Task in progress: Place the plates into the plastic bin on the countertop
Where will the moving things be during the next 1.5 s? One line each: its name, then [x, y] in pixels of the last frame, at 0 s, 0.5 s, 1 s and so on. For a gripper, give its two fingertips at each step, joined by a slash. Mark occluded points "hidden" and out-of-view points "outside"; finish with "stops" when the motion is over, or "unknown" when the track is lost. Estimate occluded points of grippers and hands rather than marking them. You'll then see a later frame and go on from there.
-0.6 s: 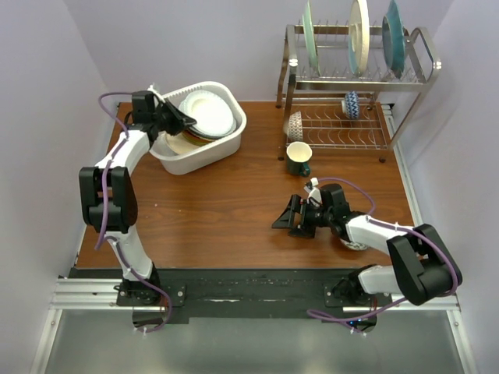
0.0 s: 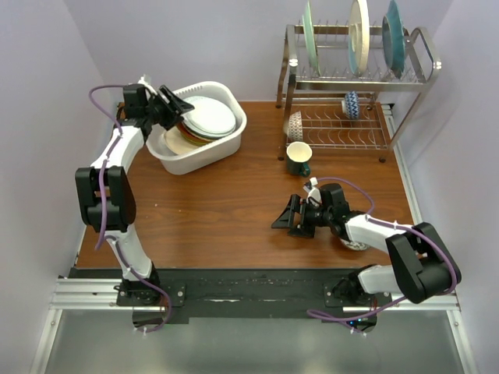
robot's left gripper: [183, 117]/[192, 107] [165, 92]/[182, 79] [156, 121]/[179, 113] [165, 152]/[191, 148]
robot's right gripper: [272, 226]/[287, 233] [273, 226]/[289, 232] [280, 213]/[300, 217] [296, 204]/[321, 207]

